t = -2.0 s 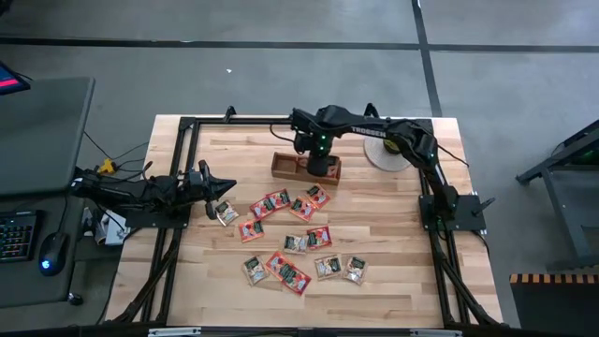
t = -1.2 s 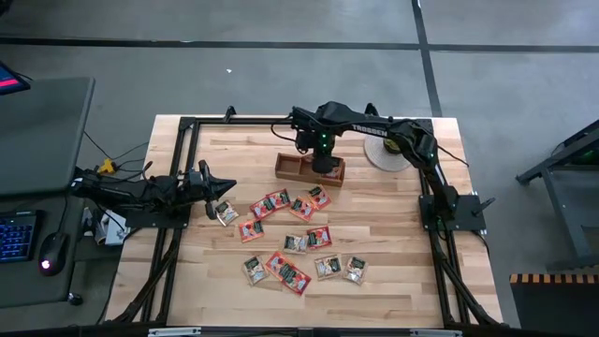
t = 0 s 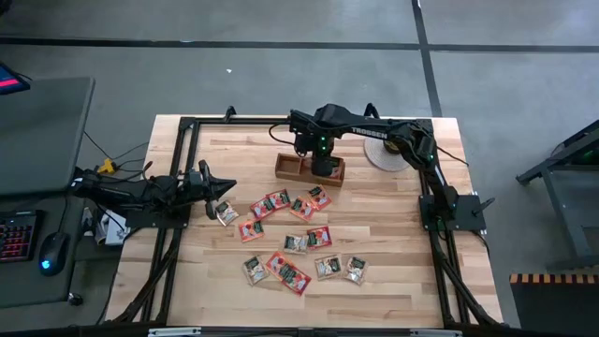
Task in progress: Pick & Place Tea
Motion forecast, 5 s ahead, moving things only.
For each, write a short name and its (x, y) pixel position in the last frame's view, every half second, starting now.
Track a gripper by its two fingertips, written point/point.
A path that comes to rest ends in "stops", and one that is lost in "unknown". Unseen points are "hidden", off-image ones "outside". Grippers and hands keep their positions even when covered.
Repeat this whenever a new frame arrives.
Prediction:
robot's left gripper: (236, 183)/(236, 183) (236, 183)/(236, 183) (236, 183)/(236, 183) (236, 183)/(236, 183) (236, 183)/(236, 183) (236, 183)/(236, 183) (236, 183)/(236, 183) (236, 183)/(236, 183) (234, 175)/(234, 175) (230, 169)/(231, 170) (224, 159)/(227, 165)
robot's right gripper: (319, 159)/(319, 158) (317, 160)/(317, 152) (319, 167)/(320, 159) (340, 182)/(342, 174) (346, 201)/(348, 194) (344, 210)/(345, 202) (339, 204)/(340, 196) (337, 198)/(340, 191) (337, 194)/(340, 188) (337, 194)/(340, 188) (341, 188)/(343, 181)

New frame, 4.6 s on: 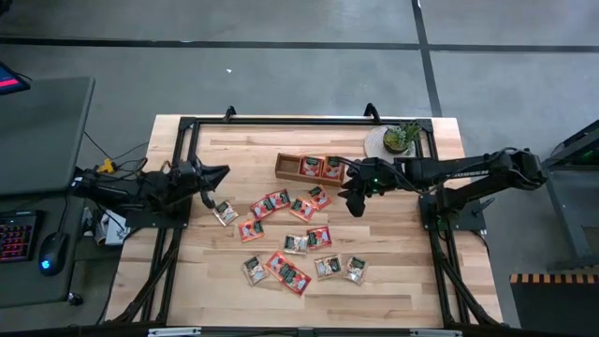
robot's left gripper: (228, 165)/(229, 168) (224, 159)/(227, 165) (224, 159)/(227, 164) (224, 159)/(227, 164) (213, 161)/(216, 166) (210, 186)/(215, 188) (216, 184)/(221, 186) (222, 188)/(227, 190) (224, 198)/(229, 199) (222, 195)/(229, 199) (221, 190)/(230, 197)
robot's right gripper: (338, 195)/(341, 188) (348, 185)/(351, 179) (379, 163)/(381, 159) (390, 159)/(392, 155) (390, 157)/(393, 153) (391, 155)/(393, 152) (390, 157)/(392, 153) (388, 160)/(390, 156) (387, 162)/(389, 158) stops

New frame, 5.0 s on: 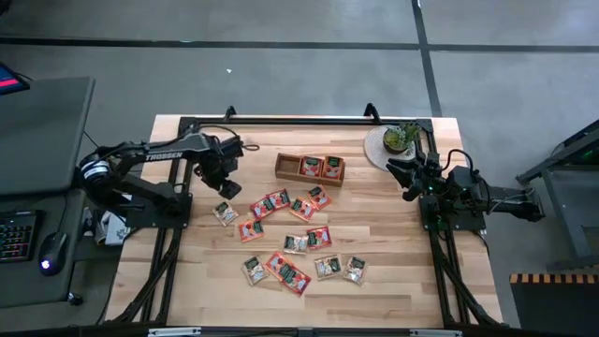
gray tea packet: (226, 213) (226, 213) (226, 213) (225, 212) (225, 211) (228, 205) (247, 180) (270, 169) (284, 168) hidden hidden
robot's left gripper: (221, 190)/(230, 197) (219, 194)/(229, 201) (219, 198)/(229, 206) (220, 201)/(229, 209) (224, 203)/(229, 207) (226, 204)/(226, 205) (246, 174)/(246, 174) (272, 153)/(272, 153) (285, 151)/(285, 151) (293, 150)/(293, 150) (292, 152)/(292, 152)

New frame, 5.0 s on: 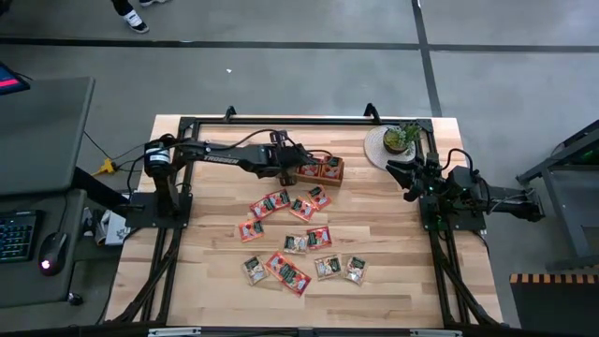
robot's left gripper: (292, 152)/(292, 152) (291, 153)/(292, 157) (288, 146)/(290, 155) (291, 135)/(294, 145) (275, 143)/(281, 153) (260, 175)/(266, 183) (276, 208)/(280, 217) (276, 226)/(280, 235) (276, 236)/(280, 244) stops
robot's right gripper: (386, 166)/(387, 162) (386, 166)/(387, 162) (385, 167)/(387, 163) (385, 169)/(386, 164) (384, 172)/(384, 166) (362, 175)/(364, 168) (330, 199)/(330, 198) (321, 222)/(321, 222) (303, 236)/(303, 236) (304, 248)/(304, 248) (303, 247)/(303, 247)

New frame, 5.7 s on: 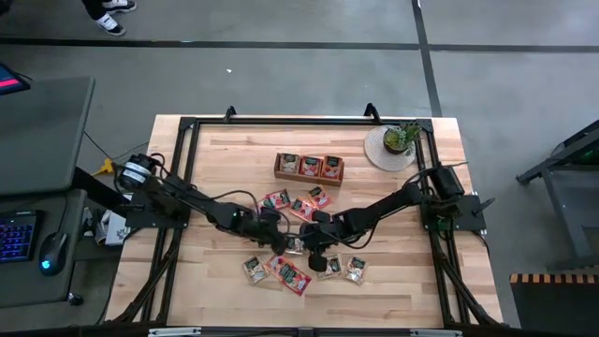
gray tea packet: (296, 243) (296, 243) (296, 243) (296, 243) (296, 243) (297, 243) (290, 204) (283, 165) (279, 136) (282, 146) (286, 155)
robot's left gripper: (281, 238)/(288, 243) (286, 242)/(293, 245) (289, 241)/(296, 243) (292, 242)/(292, 242) (292, 241)/(292, 241) (292, 242)/(292, 242) (287, 214)/(287, 214) (279, 162)/(279, 162) (274, 132)/(274, 132) (283, 147)/(283, 147) (287, 149)/(287, 149)
robot's right gripper: (304, 247)/(304, 247) (303, 247)/(303, 247) (303, 247)/(303, 247) (303, 247)/(303, 247) (302, 246)/(302, 246) (314, 221)/(314, 221) (340, 199)/(340, 199) (360, 195)/(360, 195) (361, 186)/(361, 186) (362, 181)/(362, 181) (362, 180)/(362, 180)

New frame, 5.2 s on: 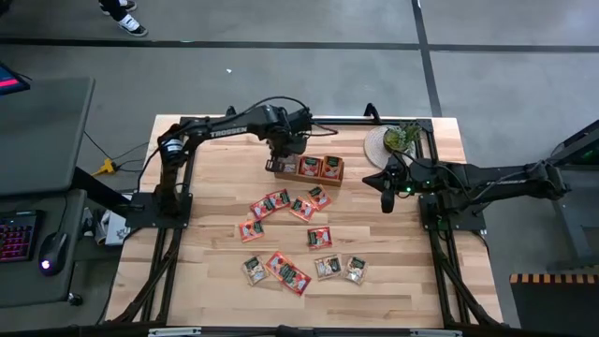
robot's left gripper: (286, 151)/(286, 151) (285, 155)/(285, 155) (285, 153)/(284, 156) (283, 145)/(282, 153) (294, 146)/(294, 147) (303, 178)/(303, 179) (313, 216)/(313, 216) (317, 266)/(317, 266) (336, 266)/(336, 266) (326, 266)/(326, 266) (319, 265)/(319, 265)
robot's right gripper: (362, 180)/(362, 180) (362, 180)/(362, 180) (362, 180)/(362, 180) (362, 181)/(362, 181) (363, 183)/(363, 183) (365, 188)/(365, 188) (366, 195)/(366, 195) (368, 199)/(368, 199) (370, 201)/(370, 201) (367, 221)/(367, 221) (357, 240)/(357, 240)

